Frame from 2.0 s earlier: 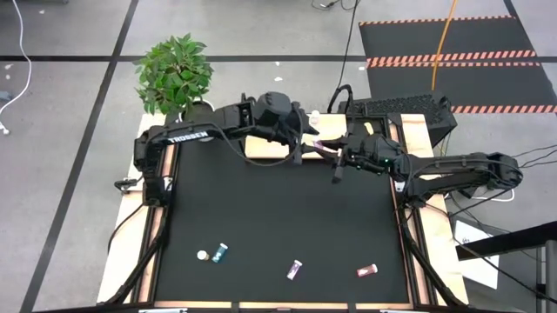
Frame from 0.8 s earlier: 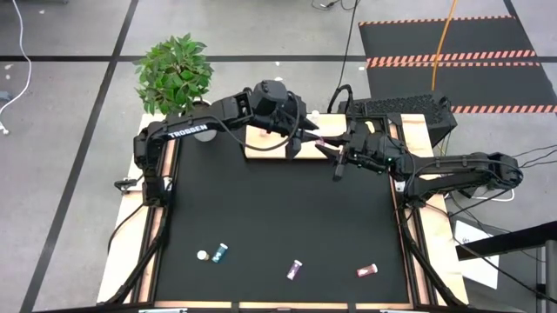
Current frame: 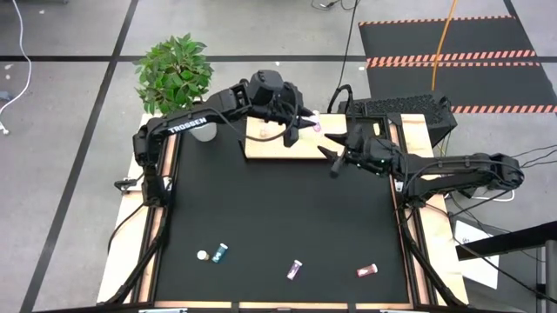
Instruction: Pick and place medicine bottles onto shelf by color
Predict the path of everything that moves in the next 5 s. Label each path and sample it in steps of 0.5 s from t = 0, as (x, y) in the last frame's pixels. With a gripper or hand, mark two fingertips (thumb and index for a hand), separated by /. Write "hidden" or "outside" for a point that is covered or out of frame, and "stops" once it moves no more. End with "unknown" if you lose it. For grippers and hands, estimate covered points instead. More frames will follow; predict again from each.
left gripper: (316, 124)/(315, 114) (315, 122)/(320, 114) (311, 125)/(319, 119) (310, 125)/(318, 120) (310, 124)/(318, 119) (310, 128)/(318, 123) (311, 130)/(319, 125) (311, 130)/(319, 125) (310, 131)/(319, 124) (310, 133)/(319, 123) (308, 136)/(316, 124)
right gripper: (325, 134)/(318, 146) (334, 132)/(325, 144) (339, 129)/(329, 140) (339, 129)/(329, 139) (339, 129)/(329, 139) (339, 129)/(329, 139) (339, 129)/(329, 139) (339, 129)/(329, 139) (339, 129)/(329, 139) (338, 130)/(328, 141) (331, 143)/(325, 153)

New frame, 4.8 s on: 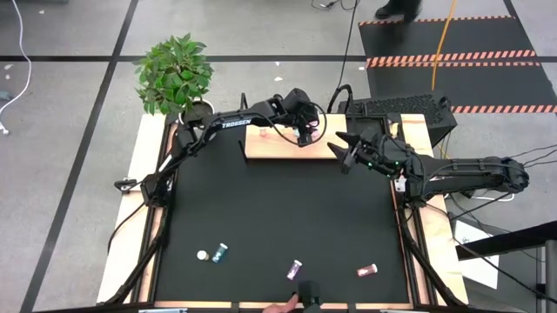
left gripper: (309, 134)/(319, 123) (307, 140)/(310, 127) (305, 145)/(300, 130) (274, 186)/(270, 171) (242, 218)/(238, 204) (220, 242)/(221, 229) (212, 255)/(218, 242) (230, 253)/(231, 241) (239, 243)/(239, 230) stops
right gripper: (335, 132)/(327, 143) (325, 159)/(322, 167) (315, 185)/(316, 191) (301, 206)/(302, 211) (281, 225)/(283, 231) (263, 237)/(265, 242) (260, 237)/(264, 244) (272, 249)/(276, 264) (321, 270)/(325, 290) (334, 267)/(337, 285) (344, 263)/(348, 278)
passerby's hand: outside outside (280, 23)/(286, 26) (129, 70)/(137, 74) (43, 99)/(49, 106) outside outside outside outside outside outside

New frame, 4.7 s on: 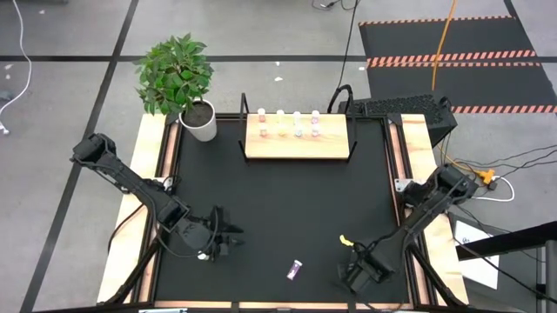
red medicine bottle: hidden hidden hidden (358, 255) (340, 242) (322, 229) (312, 214) (306, 198) (302, 185) stops
left gripper: (244, 243)/(244, 230) (243, 244)/(243, 231) (243, 245)/(243, 232) (247, 239)/(247, 227) (257, 224)/(256, 212) (267, 209)/(266, 197) (279, 201)/(278, 188) (294, 200)/(292, 181) (305, 196)/(304, 177) (304, 188)/(303, 178) (304, 185)/(303, 177)
right gripper: (339, 266)/(342, 283) (346, 260)/(352, 274) (353, 255)/(362, 265) (351, 247)/(360, 255) (335, 237)/(341, 245) (319, 227)/(321, 235) (309, 212)/(310, 221) (304, 194)/(305, 203) (300, 179)/(300, 189) stops

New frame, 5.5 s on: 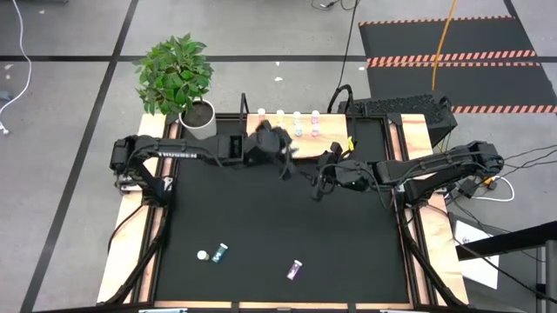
red medicine bottle: (285, 153) (271, 143) (262, 139) (262, 140) (273, 137) (290, 134) (301, 133) (304, 136) (307, 138) (304, 137) (301, 143)
left gripper: (288, 156)/(290, 147) (272, 147)/(276, 138) (262, 143)/(266, 134) (262, 143)/(266, 135) (272, 140)/(275, 131) (288, 135)/(289, 125) (298, 134)/(297, 123) (300, 138)/(300, 127) (304, 141)/(304, 129) (303, 144)/(300, 127) (290, 149)/(288, 128)
right gripper: (305, 160)/(299, 172) (311, 150)/(305, 163) (315, 144)/(305, 156) (315, 146)/(305, 158) (312, 143)/(304, 156) (308, 136)/(301, 152) (307, 132)/(305, 148) (309, 133)/(312, 148) (311, 136)/(312, 147) (310, 137)/(309, 146) (305, 140)/(304, 149)

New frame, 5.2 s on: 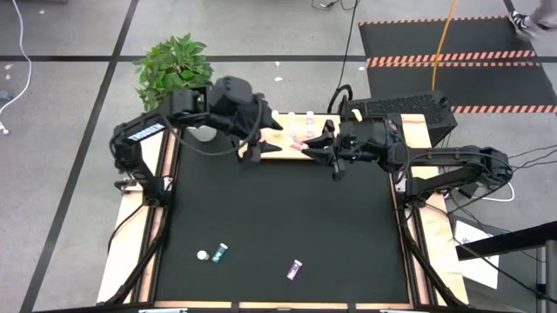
red medicine bottle: (300, 148) (301, 148) (301, 148) (301, 148) (299, 146) (280, 140) (265, 137) hidden (255, 142) stops
left gripper: (282, 149)/(283, 129) (287, 151)/(289, 133) (292, 153)/(295, 137) (295, 153)/(298, 139) (293, 149)/(295, 138) (276, 142)/(279, 133) (256, 138)/(263, 131) (251, 138)/(259, 133) (251, 142)/(260, 136) (250, 143)/(261, 137) (256, 140)/(267, 132)
right gripper: (303, 142)/(301, 151) (305, 144)/(303, 153) (306, 146)/(304, 155) (307, 148)/(305, 156) (306, 147)/(305, 156) (304, 148)/(302, 158) (305, 147)/(302, 158) (305, 147)/(302, 158) (305, 148)/(303, 159) (305, 149)/(304, 160) (305, 160)/(305, 171)

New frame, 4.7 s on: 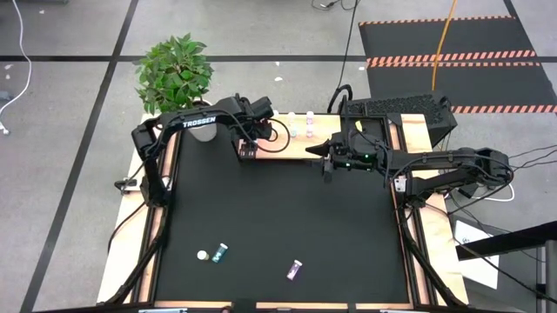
left gripper: (250, 143)/(262, 137) (260, 138)/(271, 129) (270, 132)/(279, 120) (268, 128)/(277, 115) (249, 135)/(258, 123) (231, 180)/(238, 161) (217, 248)/(222, 229) (206, 255)/(217, 241) (195, 263)/(206, 245) (201, 264)/(211, 251) (204, 263)/(213, 253)
right gripper: (305, 149)/(304, 160) (306, 167)/(305, 178) (307, 185)/(306, 195) (308, 201)/(307, 211) (303, 216)/(301, 226) (281, 239)/(285, 250) (287, 259)/(296, 270) (285, 254)/(298, 263) (285, 249)/(298, 257) (283, 243)/(295, 253) (282, 240)/(293, 250)

